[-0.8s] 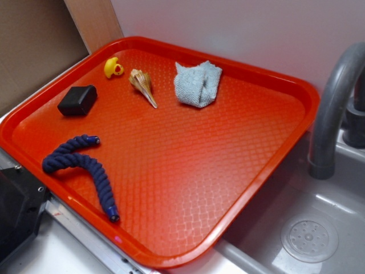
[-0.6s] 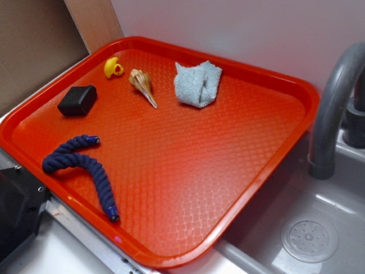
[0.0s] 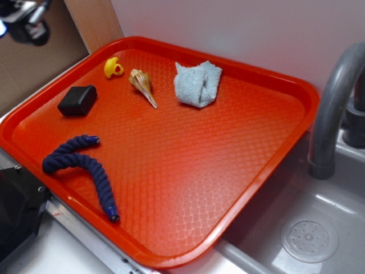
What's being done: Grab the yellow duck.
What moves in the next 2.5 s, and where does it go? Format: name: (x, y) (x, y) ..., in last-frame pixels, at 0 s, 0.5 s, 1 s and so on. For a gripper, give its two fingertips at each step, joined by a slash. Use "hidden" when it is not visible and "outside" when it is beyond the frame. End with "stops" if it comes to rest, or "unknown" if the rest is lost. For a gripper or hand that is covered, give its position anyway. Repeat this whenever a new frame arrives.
yellow rubber duck: (113, 68) (113, 68) (112, 66) (112, 64) (105, 49) (88, 11)
robot's right gripper: (7, 29)/(41, 35) (57, 44)/(94, 40) (80, 50)/(115, 47) (99, 65)/(130, 65) (99, 66)/(124, 67) (83, 12)/(111, 21)

